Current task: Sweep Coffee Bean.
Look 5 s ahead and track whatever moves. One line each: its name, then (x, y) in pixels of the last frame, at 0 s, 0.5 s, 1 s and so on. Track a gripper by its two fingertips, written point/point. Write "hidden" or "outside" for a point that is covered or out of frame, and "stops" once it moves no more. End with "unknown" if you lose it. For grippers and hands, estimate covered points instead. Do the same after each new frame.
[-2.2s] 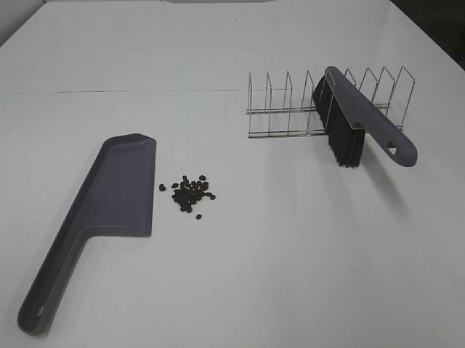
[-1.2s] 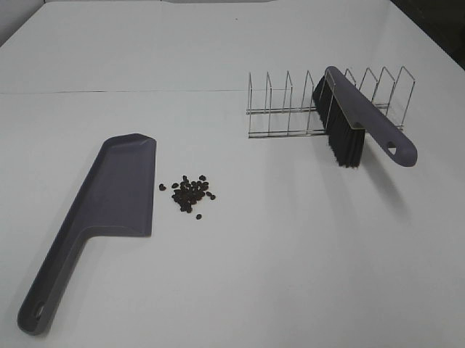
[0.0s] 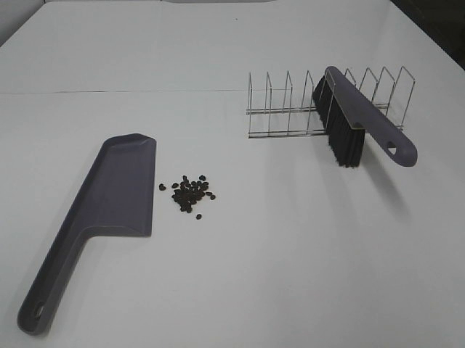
gray dustpan: (100, 216) (100, 216) (100, 216) (100, 216) (100, 216) (100, 216) (100, 216) (100, 216) (100, 215) (100, 214) (89, 217)
left gripper: outside outside outside outside outside outside (0, 252)/(82, 257) (7, 260)/(87, 265) (20, 265)/(86, 271) (35, 263)/(78, 269) (29, 268)/(59, 273)

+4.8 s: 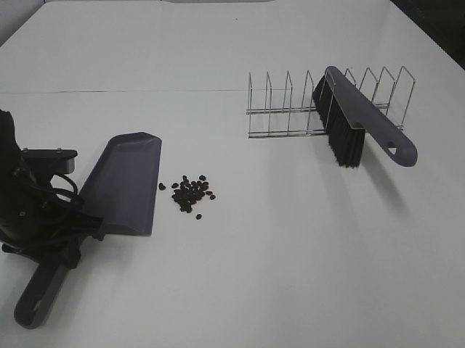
gray dustpan: (100, 213) (72, 223) (67, 223) (69, 222) (68, 223) (69, 224) (69, 224) (70, 225) (73, 227) (83, 232) (91, 227)
gray brush with black bristles: (357, 120) (357, 120) (357, 120) (357, 120) (357, 120) (357, 120) (354, 119) (355, 118) (364, 118) (385, 123) (364, 152)
left gripper: (44, 262)/(73, 268) (8, 275)/(38, 280) (2, 272)/(29, 277) (3, 270)/(31, 275) (1, 271)/(28, 276) (3, 273)/(31, 278) (3, 273)/(31, 278) (3, 273)/(31, 278) (6, 277)/(34, 282) (19, 285)/(48, 290) (28, 278)/(57, 283)
right gripper: outside outside outside (403, 86)/(458, 87) (347, 69)/(388, 67) (343, 108)/(377, 104) (340, 117)/(368, 114) (345, 126)/(371, 122) (352, 130)/(381, 125) (370, 143)/(403, 135) (351, 167)/(379, 158)

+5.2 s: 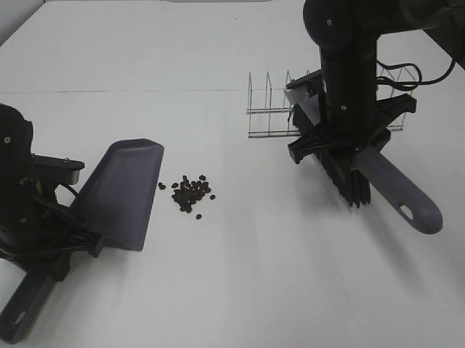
gray brush with black bristles: (356, 163) (279, 188) (201, 213) (175, 205) (186, 184) (200, 161) (232, 141) (287, 156) (357, 146) (388, 141) (387, 135)
dark coffee beans: (190, 194) hidden hidden hidden hidden (97, 202) stops
right gripper: (343, 176)/(369, 167) (260, 199)/(290, 193) (177, 221)/(211, 219) (152, 214)/(185, 213) (167, 198)/(199, 195) (186, 178)/(217, 172) (221, 159)/(249, 150) (275, 173)/(303, 163) (341, 164)/(372, 156) (373, 157)/(404, 149) (373, 149)/(403, 142)

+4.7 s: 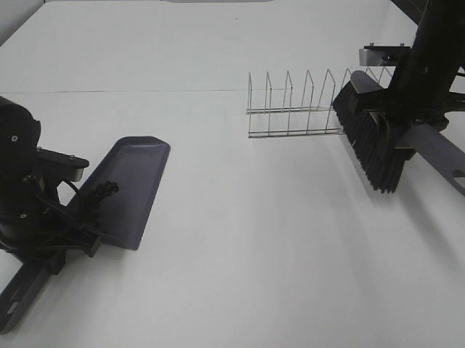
gray dustpan: (92, 220) (92, 220) (92, 220) (92, 220) (94, 222) (100, 217) (107, 212) (114, 206) stops
gray brush with black bristles: (398, 139) (382, 133) (365, 126) (357, 117) stops
dark coffee beans: (95, 202) (95, 202) (95, 202) (95, 202) (95, 203) (100, 200) (105, 197) (111, 194) stops
left gripper: (28, 267)/(56, 274) (28, 267)/(56, 274) (28, 267)/(56, 275) (28, 268)/(56, 275) (30, 270)/(58, 277) (38, 266)/(72, 272) (46, 260)/(88, 265) (55, 255)/(104, 259) outside outside outside
right gripper: (384, 155)/(415, 147) (368, 146)/(397, 140) (353, 137)/(379, 133) (345, 127)/(371, 123) (335, 120)/(377, 117) (333, 99)/(377, 99) (333, 76)/(376, 80) (333, 54)/(374, 61) outside outside outside

